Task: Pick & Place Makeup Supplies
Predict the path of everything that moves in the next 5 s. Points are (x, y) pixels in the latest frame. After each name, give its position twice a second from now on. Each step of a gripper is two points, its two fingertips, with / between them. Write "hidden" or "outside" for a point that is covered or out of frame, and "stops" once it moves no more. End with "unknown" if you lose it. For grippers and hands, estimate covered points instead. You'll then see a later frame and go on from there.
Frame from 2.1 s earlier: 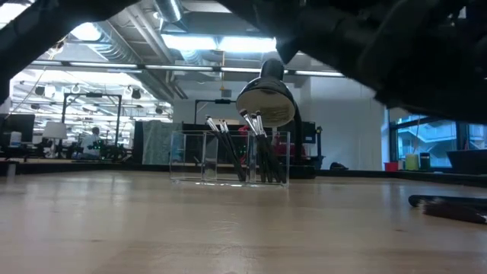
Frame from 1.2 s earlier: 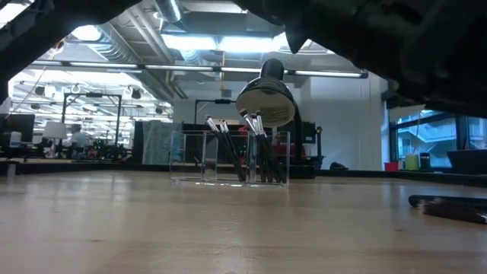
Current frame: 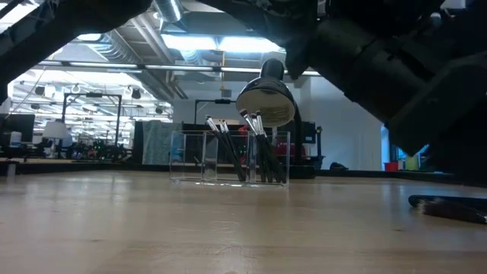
round-headed makeup brush: (478, 205) (478, 205) (467, 164) (384, 116) (342, 103) (303, 92) (276, 83) (249, 74) (229, 73) (226, 68) (248, 66)
robot's left gripper: outside outside outside (391, 116)/(394, 116) (349, 123)/(350, 124) (309, 96)/(311, 97) (277, 98)/(277, 99) (252, 80)/(253, 82) (227, 81)/(228, 83) (234, 73)/(235, 74) (257, 73)/(258, 74)
robot's right gripper: (395, 107)/(395, 108) (395, 107)/(395, 107) (393, 104)/(393, 105) (372, 50)/(373, 54) outside outside outside outside (330, 23)/(330, 30) outside outside

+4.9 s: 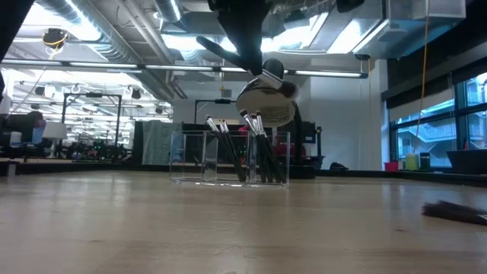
round-headed makeup brush: (247, 66) (253, 61) (255, 55) (236, 42) (196, 18) (185, 19) (196, 18) (202, 20) (197, 22) (188, 19) (179, 16)
robot's left gripper: (256, 74)/(257, 75) (260, 66)/(261, 66) (264, 62)/(264, 63) (247, 54)/(247, 55) (204, 22)/(205, 22) (197, 20)/(198, 19) (205, 24)/(206, 22) (213, 16)/(214, 12) (207, 16)/(207, 12) (208, 19)/(208, 16) (209, 28)/(209, 24)
robot's right gripper: outside outside outside (331, 19)/(325, 15) outside outside outside outside/(243, 11) outside/(220, 22) outside/(211, 16) (205, 10)/(207, 15)

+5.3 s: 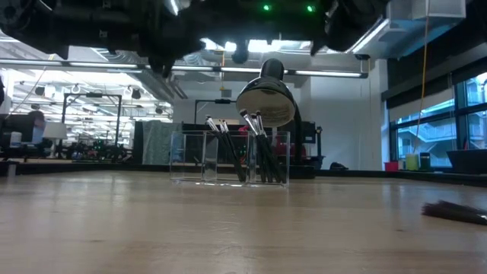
round-headed makeup brush: (174, 14) (181, 59) (188, 104) (188, 137) (190, 146) stops
robot's left gripper: (208, 43)/(209, 34) (189, 55)/(189, 43) (172, 58)/(174, 47) (172, 58)/(174, 45) (172, 58)/(174, 45) (174, 63)/(175, 49) (221, 67)/(223, 51) (274, 51)/(285, 28) (278, 23)/outside (276, 27)/outside (275, 42)/(288, 19)
robot's right gripper: (182, 19)/(185, 24) (182, 49)/(186, 51) (181, 96)/(185, 97) (184, 107)/(191, 110) (187, 101)/(194, 104) (184, 74)/(191, 76) (247, 32)/(253, 35) (396, 31)/(395, 50) outside outside outside

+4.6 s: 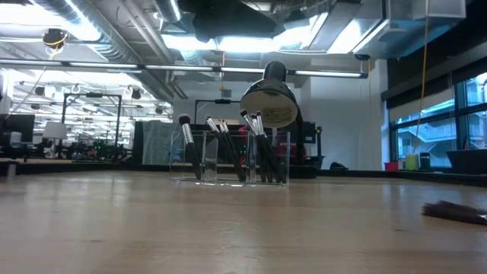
angled makeup brush: hidden hidden hidden hidden hidden hidden hidden hidden hidden (446, 71) (423, 21)
robot's left gripper: (276, 27)/outside (276, 52)/(289, 32) (296, 89)/(312, 80) (363, 85)/(383, 89) (445, 88)/outside (472, 102)/outside (477, 113)/outside (477, 116)/(484, 121) (440, 112)/(447, 115) (423, 109)/(427, 110) (406, 25)/(410, 23)
robot's right gripper: outside outside outside outside outside outside outside outside outside/(467, 64) outside outside/(485, 5)

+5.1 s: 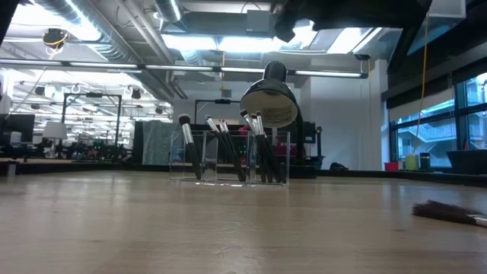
angled makeup brush: (419, 11) (424, 89) (429, 167) (429, 193) (429, 193) (395, 161) (361, 129) (270, 64) (193, 70) (185, 114) (185, 130)
robot's left gripper: (409, 18)/(413, 15) (416, 19)/(420, 17) (422, 22)/(425, 19) (339, 120)/(341, 120) (239, 54)/(247, 55) (174, 78)/(182, 82) (132, 113)/(141, 115) (135, 129)/(141, 129) stops
robot's right gripper: outside/(475, 12) outside/(445, 23) outside/(410, 7) (397, 99)/(401, 116) (394, 179)/(393, 180) (401, 208)/(400, 206) (361, 171)/(363, 171) outside (189, 61)/(194, 66) (178, 94)/(183, 97) (181, 100)/(192, 106)

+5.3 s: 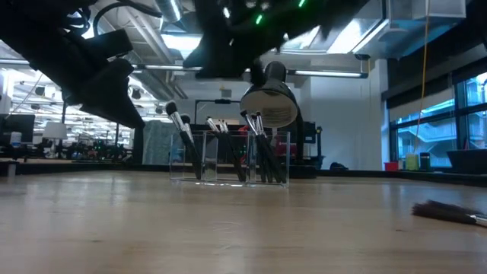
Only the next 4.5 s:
fan makeup brush: (470, 217) (470, 217) (470, 217) (478, 216) (460, 203) (371, 139) (250, 70) (182, 68) (183, 95) (191, 127)
robot's left gripper: (137, 127)/(143, 127) (141, 123)/(148, 123) (147, 120)/(154, 119) (148, 120)/(154, 119) (149, 119)/(156, 118) (150, 118)/(157, 117) (142, 129)/(148, 128) (140, 131)/(145, 131) (137, 134)/(142, 134) (137, 135)/(142, 134)
robot's right gripper: (183, 67)/(195, 76) (327, 78)/(334, 94) (482, 199)/outside outside outside (364, 162)/(367, 163) (209, 58)/(212, 60) (177, 60)/(180, 61) (185, 92)/(188, 92) (186, 99)/(196, 101)

